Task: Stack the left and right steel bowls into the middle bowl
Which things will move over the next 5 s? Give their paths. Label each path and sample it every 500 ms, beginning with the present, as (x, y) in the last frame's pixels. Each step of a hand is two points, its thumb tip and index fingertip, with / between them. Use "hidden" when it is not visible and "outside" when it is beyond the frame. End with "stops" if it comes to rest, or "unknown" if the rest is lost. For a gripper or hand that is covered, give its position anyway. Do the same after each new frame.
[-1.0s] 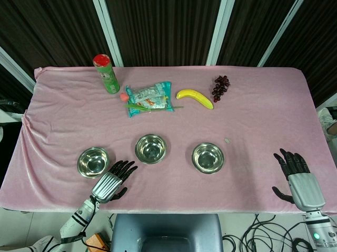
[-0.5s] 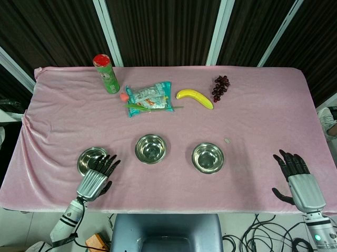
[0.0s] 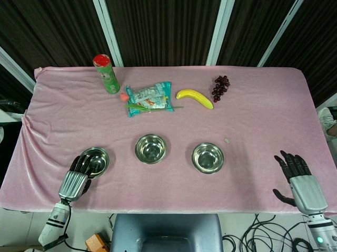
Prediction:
steel bowl: (93, 162) (102, 159) (121, 142) (150, 148) stops
steel bowl: (207, 158) (207, 158) (207, 158) (207, 158) (207, 158) (207, 158) (207, 158) (207, 158) (204, 152) (192, 121) (155, 137)
left robot hand: (90, 180)/(93, 168) (97, 171)/(98, 164) (114, 156)/(114, 149) (142, 160)/(143, 152) (142, 164)/(148, 142) (85, 176)/(90, 151) (67, 182)/(68, 156) (66, 181)/(67, 155) (66, 180)/(67, 154) (64, 180)/(64, 154) (62, 179)/(61, 153)
right robot hand: (274, 190)/(275, 156) (273, 190)/(274, 157) (274, 190)/(275, 156) (279, 189)/(281, 155) (280, 190)/(282, 155) (261, 192)/(257, 160) (219, 177)/(213, 160) (210, 175)/(205, 163) (207, 164)/(205, 155) (195, 135)/(195, 126) (159, 151)/(156, 142)

